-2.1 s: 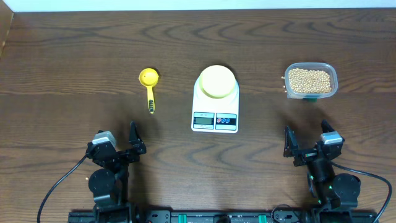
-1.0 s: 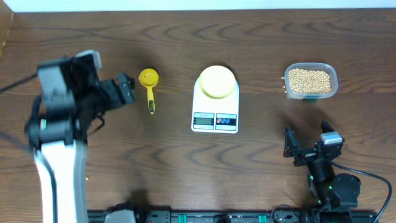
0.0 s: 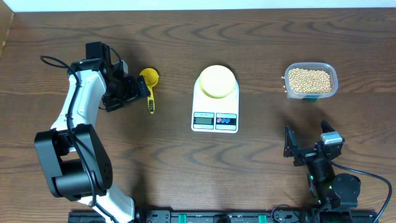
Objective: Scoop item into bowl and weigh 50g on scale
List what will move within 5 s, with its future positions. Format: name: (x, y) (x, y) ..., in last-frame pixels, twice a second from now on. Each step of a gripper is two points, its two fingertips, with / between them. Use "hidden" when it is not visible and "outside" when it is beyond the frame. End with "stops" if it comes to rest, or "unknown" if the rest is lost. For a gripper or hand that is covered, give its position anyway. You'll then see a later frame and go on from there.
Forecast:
yellow measuring scoop: (149, 85) (149, 85) (149, 85) (149, 85) (149, 85) (149, 75) (149, 62) (149, 50) (161, 36) (178, 20) (209, 15)
robot's left gripper: (125, 103)/(149, 93) (135, 92)/(137, 91) (133, 85)/(152, 81) (143, 98)/(162, 96) (143, 93)/(164, 92) (149, 91)/(158, 91) (151, 85)/(154, 85) (153, 56)/(155, 55) (168, 42)/(168, 41) (183, 23)/(184, 23) (223, 15)/(223, 15)
robot's right gripper: (287, 127)/(320, 122) (287, 127)/(320, 122) (287, 127)/(320, 122) (287, 127)/(320, 122) (287, 127)/(320, 122) (287, 127)/(320, 122) (287, 127)/(320, 122) (287, 127)/(320, 122) (288, 127)/(321, 122) (286, 124)/(318, 114) (262, 86)/(281, 62)

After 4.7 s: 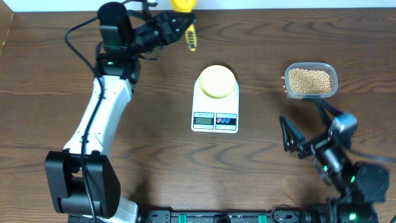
yellow measuring scoop: (186, 14) (224, 15) (230, 14) (235, 13) (233, 14) (253, 17) (285, 38) (309, 54) (327, 68) (322, 72) (319, 76)
robot's left gripper: (195, 16)/(196, 16) (233, 18)/(233, 18) (243, 19)/(244, 19) (244, 19)/(244, 19) (243, 24)/(246, 25) (237, 29)/(245, 38) (219, 28)/(229, 35) (219, 30)/(229, 39) (218, 32)/(228, 40) (218, 34)/(228, 41) (218, 35)/(228, 42)
robot's right gripper: (281, 115)/(312, 99) (257, 72)/(267, 50) (235, 61)/(238, 49) (231, 47)/(231, 47) (237, 44)/(237, 44) (254, 46)/(254, 46) (290, 65)/(290, 65) (339, 72)/(339, 72) (332, 82)/(332, 82) (326, 92)/(326, 92) (324, 88)/(326, 88)

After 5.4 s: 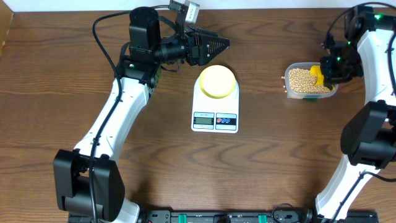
robot's left gripper: (218, 35)/(228, 42) (218, 38)/(228, 45) (217, 38)/(228, 45) (217, 38)/(228, 45) (217, 38)/(228, 45) (217, 39)/(228, 45) (216, 42)/(227, 48) (216, 44)/(227, 50) (215, 49)/(223, 51) (196, 87)/(197, 87) (161, 114)/(162, 115)
robot's right gripper: (325, 83)/(328, 83) (326, 91)/(332, 91) (331, 88)/(331, 88) (332, 71)/(332, 71) (321, 65)/(325, 65) (320, 64)/(320, 64) (319, 67)/(319, 67) (312, 70)/(321, 70) (312, 54)/(343, 55) stops

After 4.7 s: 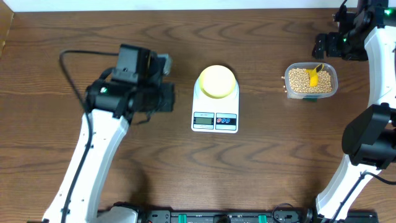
robot's left gripper: (170, 98)/(172, 98) (164, 126)/(165, 126) (190, 141)/(196, 144) (213, 119)/(230, 141) (221, 121)/(235, 145) (223, 126)/(235, 150) (223, 126)/(236, 149) (223, 126)/(235, 148) (226, 123)/(239, 144) (217, 125)/(231, 146) (219, 125)/(231, 148)

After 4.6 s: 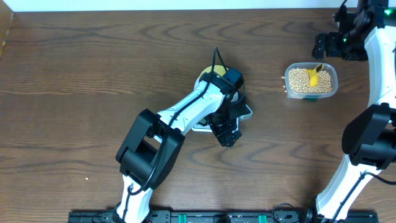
robot's left gripper: (217, 125)/(231, 146) (219, 125)/(231, 148) (219, 125)/(231, 148) (219, 124)/(231, 147) (220, 123)/(231, 146) (220, 123)/(231, 146) (220, 123)/(231, 146) (220, 122)/(231, 145) (219, 116)/(232, 139) (208, 115)/(226, 139) (143, 76)/(171, 81)

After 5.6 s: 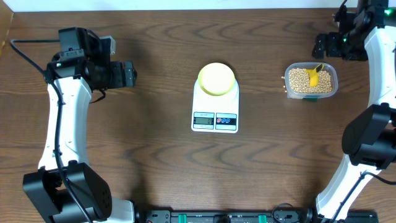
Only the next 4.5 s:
robot's left gripper: (107, 77)/(136, 75) (137, 106)/(158, 114) (174, 108)/(187, 129) (174, 109)/(185, 133) (182, 110)/(186, 137) (189, 115)/(189, 141) (183, 109)/(185, 136) (184, 95)/(183, 122) (189, 105)/(187, 131) (188, 103)/(186, 128)

